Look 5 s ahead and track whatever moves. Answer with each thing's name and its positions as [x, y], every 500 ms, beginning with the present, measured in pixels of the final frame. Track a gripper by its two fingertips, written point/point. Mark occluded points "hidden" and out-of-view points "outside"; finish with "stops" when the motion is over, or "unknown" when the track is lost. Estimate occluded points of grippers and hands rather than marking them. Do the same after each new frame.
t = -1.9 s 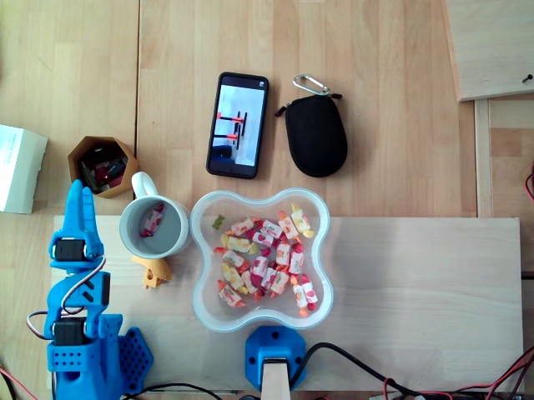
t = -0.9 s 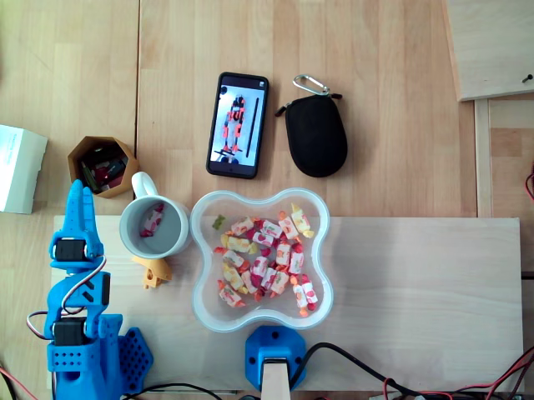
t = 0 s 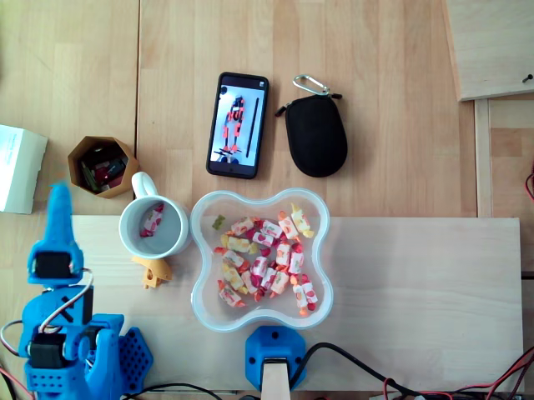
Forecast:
gripper: [63, 181]/[60, 180] [129, 206]/[144, 204] [184, 277]/[204, 282] [215, 279]/[235, 287] [247, 262]/[266, 269] [268, 250]/[286, 254] [266, 251]/[266, 251] [264, 255]/[264, 255] [273, 272]/[273, 272] [268, 280]/[268, 280] [261, 282]/[262, 282]

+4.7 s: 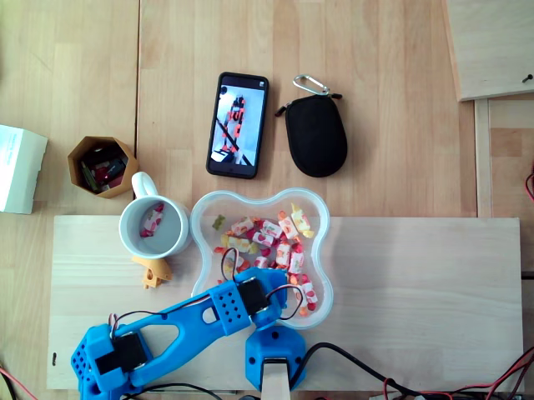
gripper: [265, 281]/[266, 281] [265, 281]/[265, 281] [275, 276]/[275, 277] [264, 272]/[264, 272] [285, 261]/[285, 261] [282, 261]/[282, 261] [273, 244]/[283, 243] [258, 243]/[268, 242] [258, 262]/[268, 261] [257, 263]/[268, 263] [252, 264]/[263, 265]

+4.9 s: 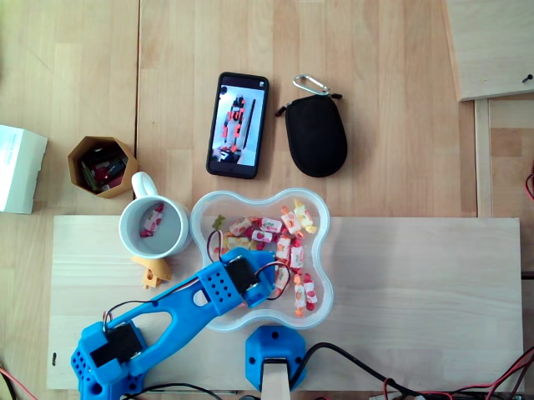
pink and white wrapped candy: [258, 260] [258, 260] hidden hidden hidden hidden hidden hidden hidden hidden [273, 218]
gripper: [252, 264]/[263, 265] [253, 264]/[263, 265] [257, 248]/[267, 249] [257, 248]/[268, 249] [248, 256]/[266, 255] [248, 267]/[265, 266] [246, 268]/[255, 267] [246, 268]/[255, 267] [265, 258]/[273, 257] [276, 252]/[284, 251] [273, 226]/[282, 225]

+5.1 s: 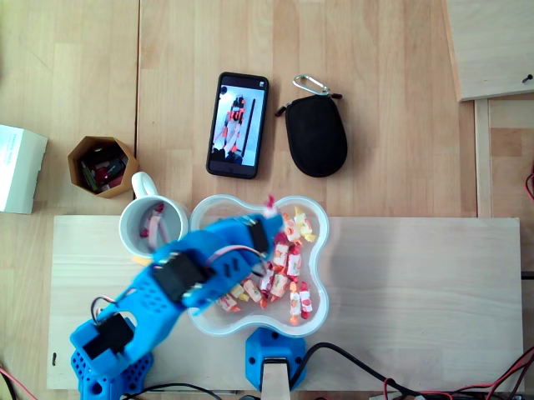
pink and white wrapped candy: [273, 218] [192, 200] [112, 182] [77, 174] [99, 176] [62, 177] [7, 209] [32, 236] [62, 254] [111, 238] [142, 237]
gripper: [269, 212]/[277, 211] [180, 144]/[185, 141] [56, 141]/[53, 138] [85, 198]/[76, 204] [92, 173]/[88, 173] [89, 157]/[86, 154] outside [6, 256]/[1, 255] [57, 236]/[55, 232] [84, 219]/[83, 213] [149, 242]/[153, 237]

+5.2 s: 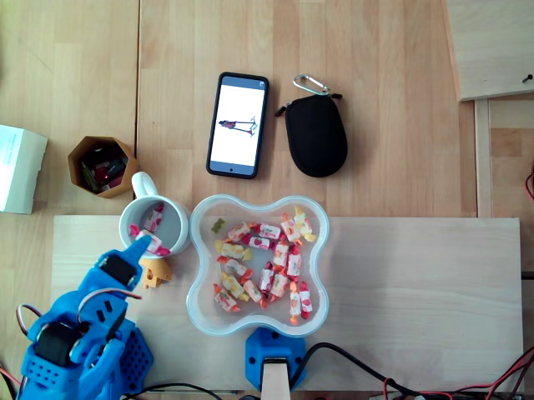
pink and white wrapped candy: [149, 241] [143, 233] [150, 230] [157, 226] [165, 225] [171, 227] stops
gripper: [145, 241]/[149, 236] [140, 233]/[143, 228] [143, 229]/[146, 224] [143, 229]/[146, 223] [143, 229]/[149, 218] [142, 230]/[142, 229] [142, 230]/[142, 230] [142, 230]/[142, 230] [142, 230]/[142, 230] [122, 224]/[122, 223] [98, 190]/[98, 190]

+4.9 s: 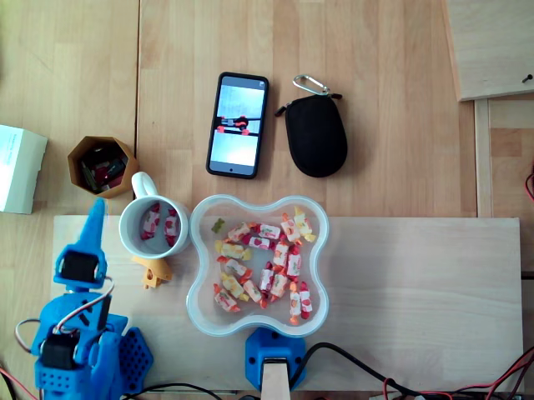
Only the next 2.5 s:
gripper: [101, 197]/[101, 196] [91, 187]/[91, 187] [87, 190]/[86, 191] stops

